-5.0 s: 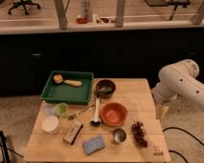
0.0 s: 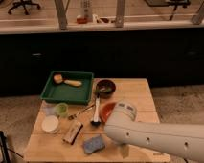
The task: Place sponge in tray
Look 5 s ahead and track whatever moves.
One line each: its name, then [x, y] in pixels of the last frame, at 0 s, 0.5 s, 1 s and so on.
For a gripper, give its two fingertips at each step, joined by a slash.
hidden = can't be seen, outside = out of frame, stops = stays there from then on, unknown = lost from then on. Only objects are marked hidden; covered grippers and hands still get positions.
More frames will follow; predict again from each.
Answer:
robot's right gripper: [125, 156]/[112, 130] [119, 159]/[106, 133] [116, 160]/[103, 134] [113, 161]/[101, 136] [111, 161]/[99, 136] [108, 161]/[96, 136] [106, 161]/[94, 136] [105, 160]/[93, 136] [104, 160]/[92, 136] [104, 159]/[92, 136] [104, 157]/[93, 137]

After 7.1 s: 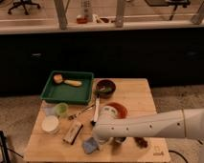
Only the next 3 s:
blue sponge: [93, 144] [91, 143] [90, 141] [88, 139] [86, 136] [85, 133] [83, 131]
robot's right gripper: [98, 147]/[94, 141] [95, 143]/[94, 141] [91, 139]/[90, 138] [88, 136]/[87, 135] [88, 133]/[87, 132] [87, 130]/[86, 128] [86, 126]/[85, 125]

